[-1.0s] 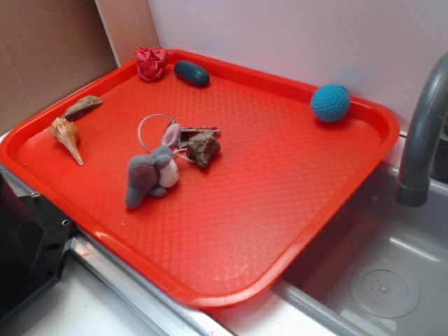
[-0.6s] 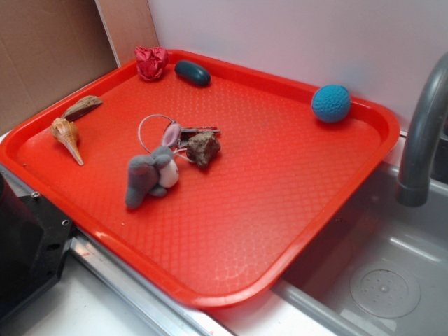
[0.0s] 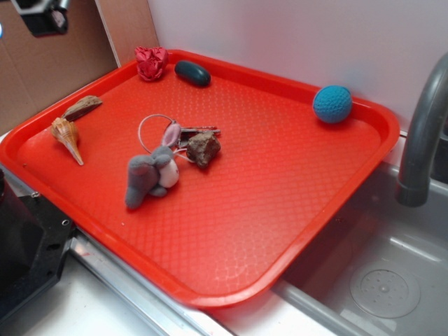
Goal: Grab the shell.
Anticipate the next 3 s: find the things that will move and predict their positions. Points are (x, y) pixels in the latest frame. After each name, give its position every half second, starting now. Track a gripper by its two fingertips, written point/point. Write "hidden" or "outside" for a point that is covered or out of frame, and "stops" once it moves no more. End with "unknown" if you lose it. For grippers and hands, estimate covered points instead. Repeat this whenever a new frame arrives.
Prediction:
orange spiral seashell: (66, 136) (66, 136) (66, 136) (62, 143) (59, 123) (57, 62) (56, 0)
robot's right gripper: (3, 33)/(57, 28) (30, 95)/(81, 85) (45, 123)/(93, 116) (54, 132)/(91, 127) (60, 115)/(86, 113) (96, 5)/(117, 5) outside

